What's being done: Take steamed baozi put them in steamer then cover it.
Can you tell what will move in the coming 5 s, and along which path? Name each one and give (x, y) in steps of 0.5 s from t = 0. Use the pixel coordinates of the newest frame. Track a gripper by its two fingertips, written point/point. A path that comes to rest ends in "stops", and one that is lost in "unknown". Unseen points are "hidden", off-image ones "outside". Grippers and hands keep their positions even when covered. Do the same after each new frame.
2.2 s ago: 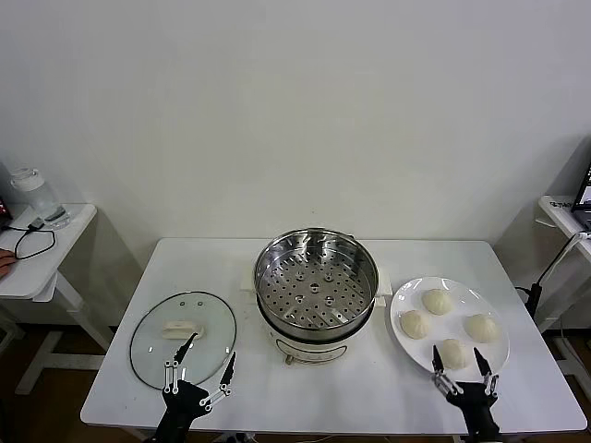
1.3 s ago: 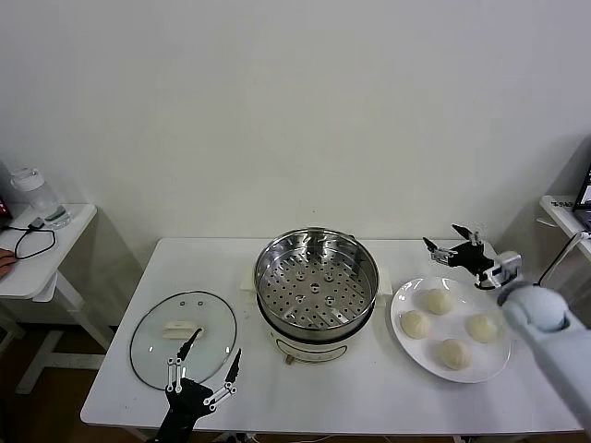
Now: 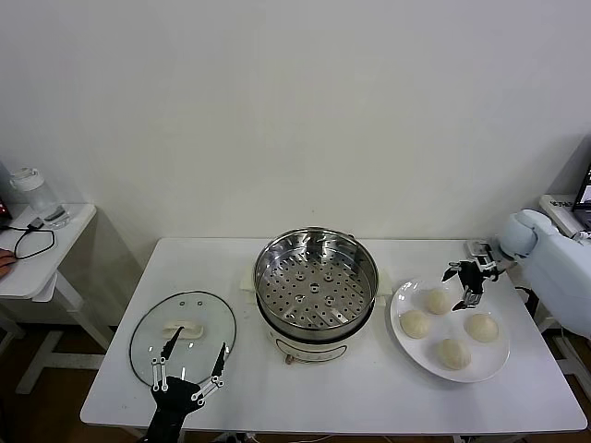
white steamed baozi: (438, 301) (438, 297) (438, 292) (421, 269) (376, 233) (332, 241) (320, 253) (316, 257) stops
robot's left gripper: (180, 330)/(224, 346) (176, 328)/(221, 344) (172, 326)/(217, 341) (173, 323)/(220, 338) (172, 323)/(219, 339) (171, 321)/(219, 336) (169, 319)/(217, 335) (168, 318)/(216, 333) (169, 317)/(217, 332) (174, 315)/(222, 331) (175, 319)/(222, 334)
robot's right gripper: (447, 284)/(457, 314) (441, 289)/(451, 315) (441, 287)/(450, 309) (422, 245)/(436, 267) (355, 220)/(378, 235) (320, 238)/(346, 246) (313, 249)/(339, 255) (303, 254)/(335, 260) (331, 230)/(362, 247) (400, 257)/(417, 287) (415, 298)/(427, 328)

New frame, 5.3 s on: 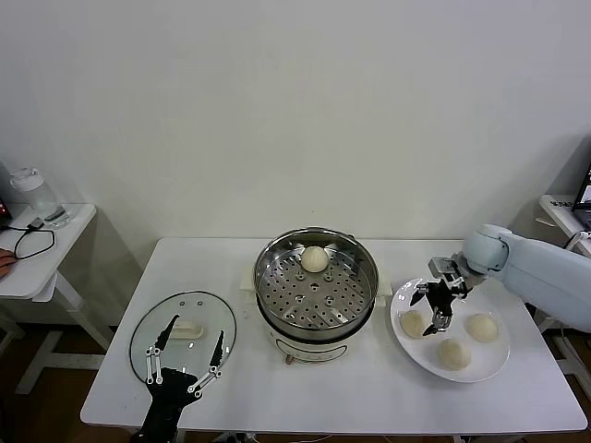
white steamed baozi: (416, 324) (414, 323) (414, 308) (389, 294) (345, 288) (301, 281) (289, 284) (285, 288) stops
robot's left gripper: (174, 319)/(222, 335) (170, 316)/(218, 331) (170, 315)/(219, 330) (176, 312)/(224, 328) (176, 306)/(225, 322) (173, 305)/(224, 320) (173, 305)/(223, 321) (174, 307)/(224, 322) (179, 307)/(228, 323) (178, 310)/(227, 326) (176, 311)/(225, 327)
robot's right gripper: (418, 308)/(430, 339) (414, 312)/(423, 338) (415, 302)/(424, 324) (383, 243)/(397, 265) (322, 251)/(337, 273) (296, 269)/(309, 291) (285, 277)/(299, 301) (293, 263)/(310, 292) (388, 244)/(407, 275) (443, 301)/(463, 333) (451, 337)/(472, 370)

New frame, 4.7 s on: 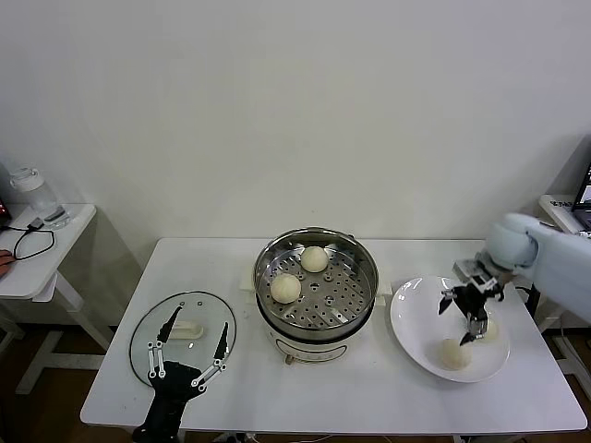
white steamed baozi: (453, 353) (453, 353) (451, 342) (411, 304) (345, 255) (325, 292) (324, 308) stops
robot's right gripper: (447, 321)/(467, 352) (449, 339)/(469, 371) (449, 338)/(464, 362) (407, 262)/(427, 284) (332, 256)/(360, 269) (315, 296)/(346, 298) (316, 314)/(346, 311) (312, 311)/(349, 308) (333, 258)/(368, 275) (431, 237)/(444, 270) (473, 288)/(481, 319)

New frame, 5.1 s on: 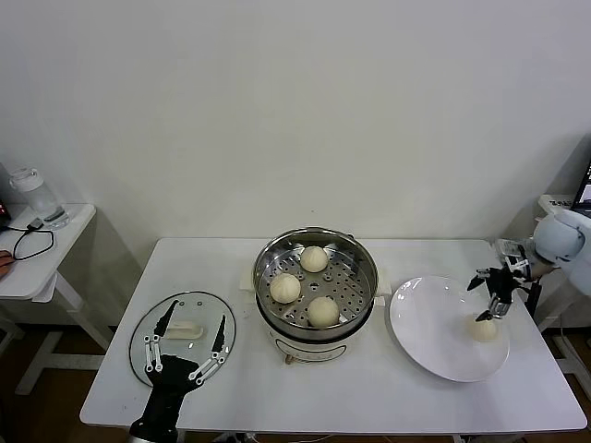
white steamed baozi: (481, 328) (481, 328) (481, 328) (474, 309) (420, 258) (364, 254) (350, 268) (350, 281) stops
robot's left gripper: (173, 304)/(224, 320) (172, 306)/(222, 321) (171, 306)/(221, 322) (172, 305)/(222, 320) (175, 304)/(225, 320) (172, 302)/(223, 318) (169, 302)/(220, 317) (166, 302)/(217, 317) (166, 300)/(217, 316) (168, 295)/(217, 312) (165, 292)/(208, 310)
robot's right gripper: (476, 293)/(484, 325) (480, 309)/(488, 340) (485, 317)/(492, 342) (478, 300)/(486, 324) (417, 238)/(431, 262) (361, 243)/(378, 265) (347, 258)/(365, 279) (346, 267)/(367, 291) (333, 257)/(355, 285) (311, 178)/(305, 216) (428, 159)/(390, 176)

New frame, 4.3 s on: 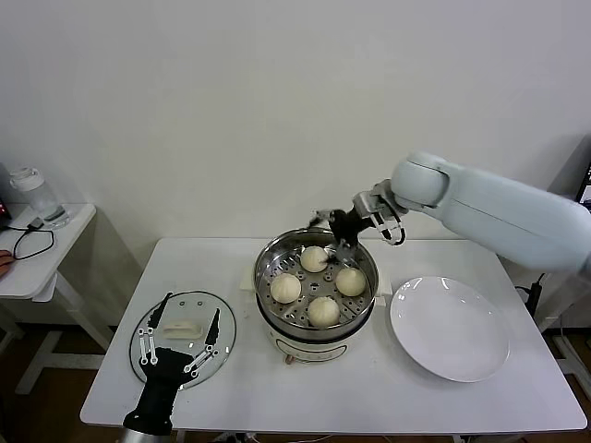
glass lid with white handle: (183, 341) (183, 341) (183, 341) (183, 341) (183, 341) (183, 341) (183, 341) (183, 340) (183, 339) (174, 329) (169, 284)
robot's left gripper: (167, 297)/(218, 314) (167, 291)/(214, 309) (162, 305)/(194, 325) (160, 324)/(178, 344) (166, 320)/(178, 340) (170, 315)/(181, 334) (173, 306)/(184, 325) (175, 301)/(185, 319) (180, 307)/(184, 316) (174, 308)/(175, 311) (146, 245)/(149, 248)
robot's right gripper: (309, 224)/(321, 259) (382, 140)/(350, 167) (469, 209)/(429, 216) (487, 262)/(446, 263) (489, 276)/(449, 275) (488, 280)/(448, 280) (489, 283)/(448, 283) (491, 283)/(450, 283) (494, 279)/(453, 279) (490, 278)/(449, 278) (485, 277)/(444, 278)

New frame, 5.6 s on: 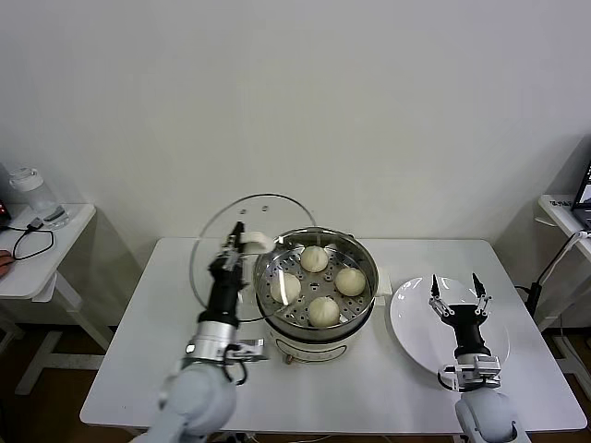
glass lid with white handle: (255, 258) (291, 264) (308, 268) (313, 274) (316, 276) stops
robot's left gripper: (236, 223)/(239, 226) (285, 230)/(287, 234) (303, 231)/(303, 234) (310, 236)/(311, 240) (315, 239)/(315, 243) (316, 240)/(316, 244) (319, 241)/(319, 245) (319, 242)/(319, 246) (318, 243)/(318, 247) (317, 239)/(316, 255) (300, 242)/(304, 271)

